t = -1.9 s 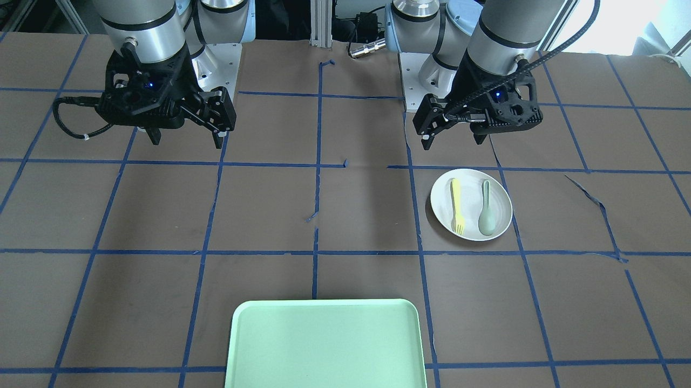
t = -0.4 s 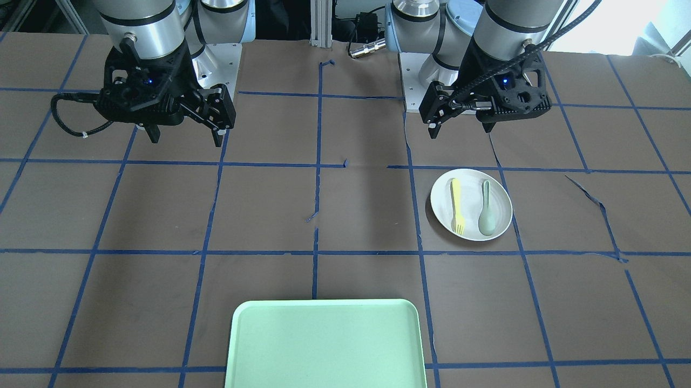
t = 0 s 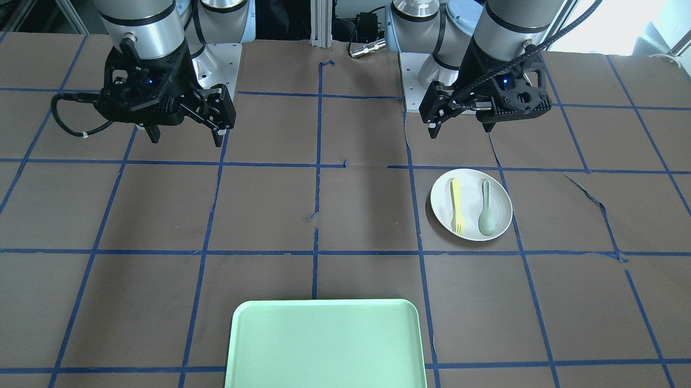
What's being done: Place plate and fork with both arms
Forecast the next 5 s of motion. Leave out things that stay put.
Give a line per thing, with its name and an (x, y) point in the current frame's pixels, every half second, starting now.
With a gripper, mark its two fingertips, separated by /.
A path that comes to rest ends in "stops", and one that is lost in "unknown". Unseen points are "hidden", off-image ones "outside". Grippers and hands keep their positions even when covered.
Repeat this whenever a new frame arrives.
white plate: (471, 205) (471, 205) (471, 205) (471, 205) (471, 205) (471, 204) (472, 206) (465, 217) (458, 228) (445, 247) (396, 310)
yellow fork: (457, 206) (457, 206) (457, 206) (457, 206) (457, 206) (458, 206) (461, 208) (454, 219) (446, 231) (433, 251) (383, 314)
pale green spoon: (487, 210) (487, 210) (487, 210) (487, 210) (487, 210) (487, 210) (486, 212) (478, 223) (471, 234) (457, 253) (408, 314)
robot's left gripper: (482, 128)/(433, 134) (481, 131)/(433, 136) (523, 157)/(478, 159) (531, 191)/(494, 191) (525, 200)/(495, 199) (517, 203)/(496, 203) (507, 204)/(504, 204) (505, 209)/(502, 209) (507, 221)/(506, 221) (481, 250)/(480, 249) (445, 302)/(443, 302)

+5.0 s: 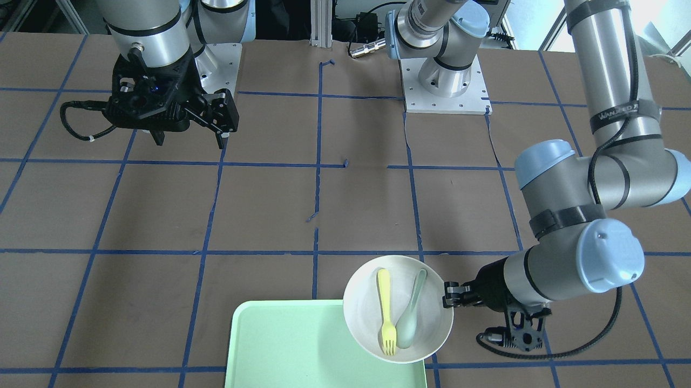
white plate: (398, 308) (350, 343) (326, 362) (318, 369) stops
yellow fork: (385, 313) (339, 348) (316, 365) (308, 371) stops
pale green spoon: (410, 313) (363, 348) (341, 365) (335, 371) stops
robot's left gripper: (447, 299)/(445, 299) (399, 337)/(397, 337) (369, 363)/(367, 363) (369, 369)/(363, 369) (399, 352)/(362, 353) (456, 277)/(413, 280) (479, 192)/(432, 197) (485, 156)/(436, 161) (479, 151)/(429, 154) stops
robot's right gripper: (221, 145)/(164, 142) (221, 145)/(165, 142) (222, 146)/(166, 142) (222, 146)/(166, 143) (222, 146)/(165, 142) (222, 146)/(165, 142) (221, 146)/(165, 142) (221, 145)/(165, 142) (222, 146)/(165, 143) (237, 173)/(181, 173) (279, 271)/(229, 272)

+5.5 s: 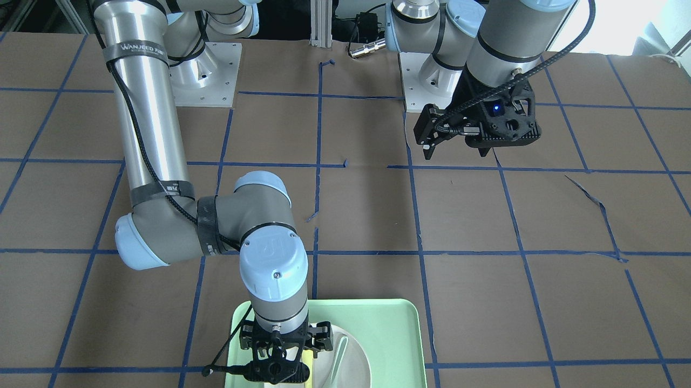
yellow fork: (308, 371) (308, 371) (308, 371) (308, 371) hidden hidden hidden (262, 377) (260, 374) (257, 368) (255, 367)
robot's right gripper: (315, 352)/(267, 351) (332, 368)/(287, 367) (328, 363)/(293, 364) (322, 360)/(295, 362) (309, 362)/(305, 362) (301, 360)/(297, 360) (260, 363)/(256, 363) (255, 360)/(251, 360) (253, 353)/(248, 353) (260, 344)/(241, 345) (270, 340)/(225, 342)

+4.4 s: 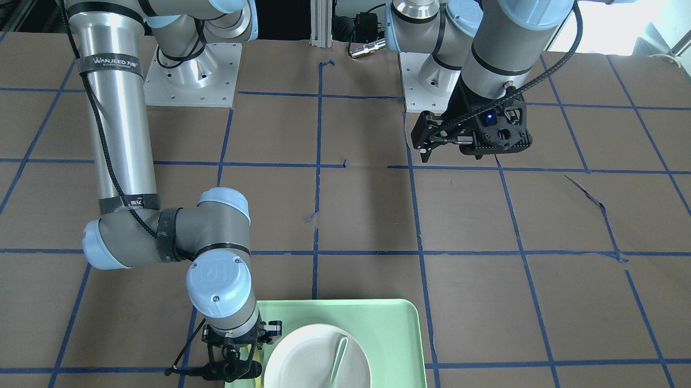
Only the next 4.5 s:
robot's right gripper: (258, 346)/(242, 346) (271, 341)/(226, 343) (260, 318)/(209, 321) (214, 234)/(156, 234) (206, 161)/(150, 161) (209, 152)/(154, 152) stops

